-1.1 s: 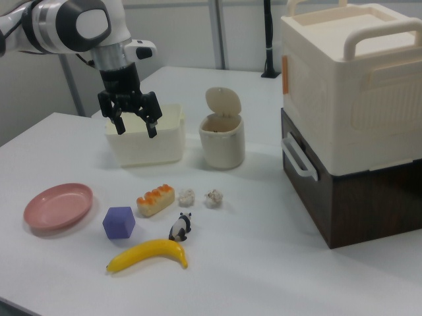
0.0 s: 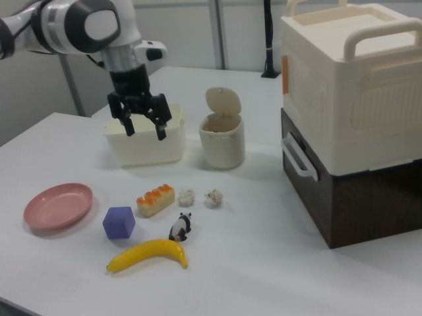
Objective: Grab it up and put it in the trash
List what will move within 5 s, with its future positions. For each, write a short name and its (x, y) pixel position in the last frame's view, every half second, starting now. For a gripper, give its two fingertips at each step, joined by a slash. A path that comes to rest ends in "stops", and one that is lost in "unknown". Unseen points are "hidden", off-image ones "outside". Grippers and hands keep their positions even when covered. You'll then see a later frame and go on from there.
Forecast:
crumpled white paper ball: (214, 197) (214, 197) (214, 197) (214, 197) (213, 197) (215, 180) (217, 151) (220, 122) (226, 125) hidden hidden
gripper: (162, 139)/(133, 135) (198, 151)/(168, 147) (222, 177)/(194, 172) (227, 192)/(200, 187) (224, 196)/(202, 192) (221, 199)/(209, 197) (225, 163)/(215, 162) (228, 119)/(218, 119) (226, 106)/(211, 107) (223, 112)/(205, 112) (218, 129)/(197, 128)

